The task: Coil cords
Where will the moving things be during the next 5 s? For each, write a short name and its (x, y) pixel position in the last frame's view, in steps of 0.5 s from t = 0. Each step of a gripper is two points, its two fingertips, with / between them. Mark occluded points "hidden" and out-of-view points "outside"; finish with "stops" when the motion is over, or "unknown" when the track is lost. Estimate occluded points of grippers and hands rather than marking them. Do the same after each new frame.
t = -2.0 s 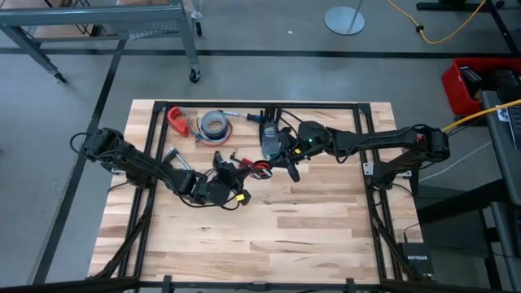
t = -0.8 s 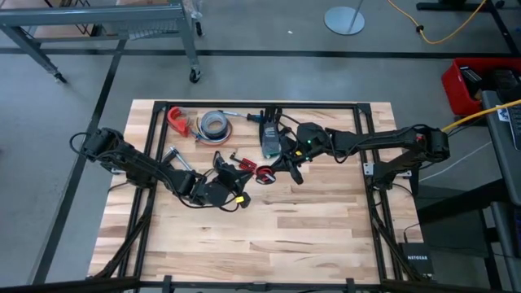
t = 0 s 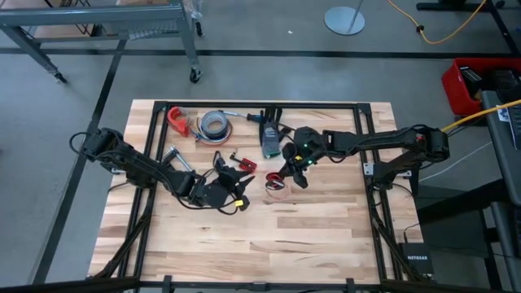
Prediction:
robot's left gripper: (252, 172)/(255, 176) (254, 176)/(256, 180) (256, 196)/(257, 199) (256, 198)/(257, 202) (256, 202)/(257, 206) (256, 201)/(257, 205) (256, 201)/(257, 205) (261, 207)/(262, 211) (259, 214)/(260, 218) stops

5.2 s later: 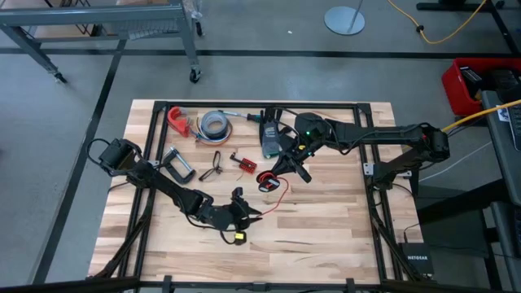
spool of red wire: (268, 181) (269, 182) (276, 187) (285, 184) (290, 182) (290, 182) (288, 174) (286, 177) (287, 179) (287, 178) (283, 176)
robot's left gripper: (262, 214)/(262, 218) (258, 212)/(258, 213) (253, 202)/(253, 202) (251, 198)/(251, 198) (251, 187)/(251, 187) (253, 176)/(253, 176) (254, 169)/(254, 169) (256, 170)/(256, 170) (255, 168)/(255, 168) (253, 172)/(253, 172) (253, 172)/(253, 172)
robot's right gripper: (271, 175)/(271, 175) (271, 176)/(271, 176) (277, 180)/(277, 180) (289, 178)/(289, 178) (292, 179)/(292, 179) (293, 178)/(293, 178) (292, 170)/(292, 170) (290, 170)/(290, 169) (289, 177)/(289, 177) stops

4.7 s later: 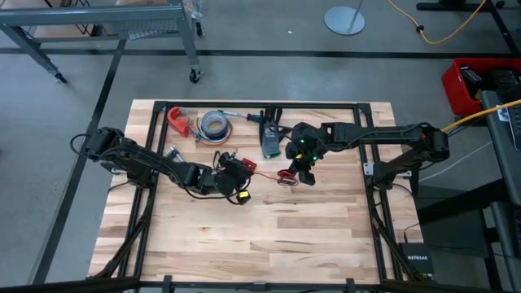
spool of red wire: (287, 177) (281, 175) (276, 172) (264, 167) (251, 155) (246, 151) (257, 166) (269, 178) (271, 186) (268, 189) (268, 190)
robot's left gripper: (253, 172)/(253, 172) (252, 171)/(252, 171) (257, 168)/(257, 168) (262, 161)/(262, 161) (264, 165)/(264, 165) (260, 178)/(260, 178) (253, 184)/(253, 184) (254, 189)/(254, 189) (258, 183)/(258, 183) stops
robot's right gripper: (289, 173)/(289, 173) (293, 175)/(293, 175) (290, 171)/(290, 171) (269, 165)/(269, 165) (253, 151)/(253, 151) (252, 146)/(252, 146) (260, 160)/(260, 160) (271, 173)/(271, 173) (273, 180)/(273, 180) (270, 181)/(270, 181) (269, 185)/(269, 185)

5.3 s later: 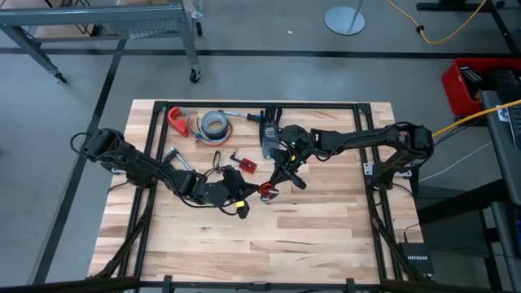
spool of red wire: (268, 191) (267, 191) (267, 190) (265, 188) (264, 187) (256, 181) (248, 166) (245, 159) (243, 153) stops
robot's left gripper: (259, 186)/(259, 186) (258, 185)/(259, 187) (259, 183)/(261, 186) (260, 185)/(260, 185) (258, 184)/(258, 184) (248, 180)/(248, 180) (241, 166)/(241, 166) (240, 160)/(240, 160) (237, 155)/(237, 155) stops
robot's right gripper: (269, 185)/(269, 185) (269, 185)/(269, 185) (268, 185)/(268, 184) (268, 184)/(268, 184) (267, 184)/(264, 180) (263, 165)/(261, 160) (281, 168)/(280, 163) (271, 162)/(271, 156) (269, 156)/(271, 149) (268, 147)/(271, 141) (290, 155)/(291, 149)

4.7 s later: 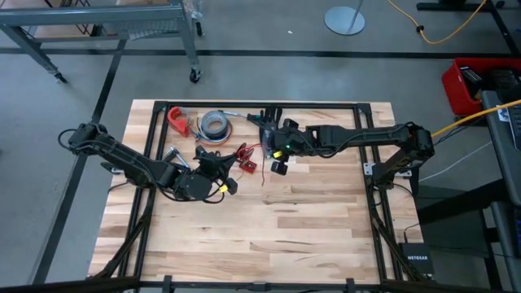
spool of red wire: (243, 153) (243, 153) (243, 153) (244, 153) (250, 152) (260, 152) (266, 155) stops
robot's left gripper: (237, 155)/(237, 155) (237, 155)/(237, 155) (237, 155)/(237, 155) (237, 155)/(237, 155) (241, 154)/(241, 154) (252, 155)/(252, 155) (258, 157)/(258, 157) stops
robot's right gripper: (269, 150)/(271, 144) (298, 151)/(299, 145) (330, 134)/(333, 127) (316, 153)/(317, 148) (300, 163)/(301, 158) (288, 167)/(289, 163) stops

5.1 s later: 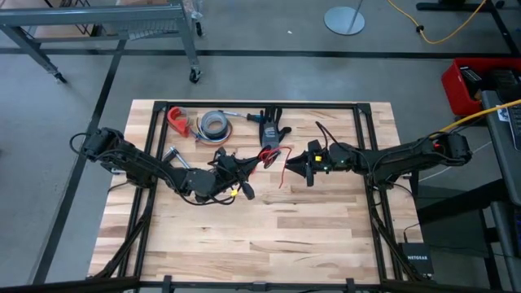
spool of red wire: (268, 156) (268, 156) (267, 155) (267, 155) (267, 154) (268, 154) (264, 157) (260, 161) (253, 164) (238, 172) (247, 190)
robot's left gripper: (259, 158)/(259, 158) (259, 158)/(259, 158) (259, 158)/(259, 158) (259, 156)/(259, 156) (259, 149)/(259, 149) (261, 155)/(261, 155) (260, 169)/(260, 169) (257, 165)/(257, 165) (248, 166)/(248, 166) (228, 171)/(228, 171) (240, 195)/(240, 195)
robot's right gripper: (285, 166)/(286, 162) (284, 167)/(285, 163) (279, 170)/(279, 170) (278, 171)/(278, 171) (273, 170)/(273, 169) (268, 171)/(268, 171) (274, 171)/(274, 171) (280, 179)/(280, 178) (280, 182)/(280, 176) (285, 190)/(284, 183) (278, 185)/(275, 176)

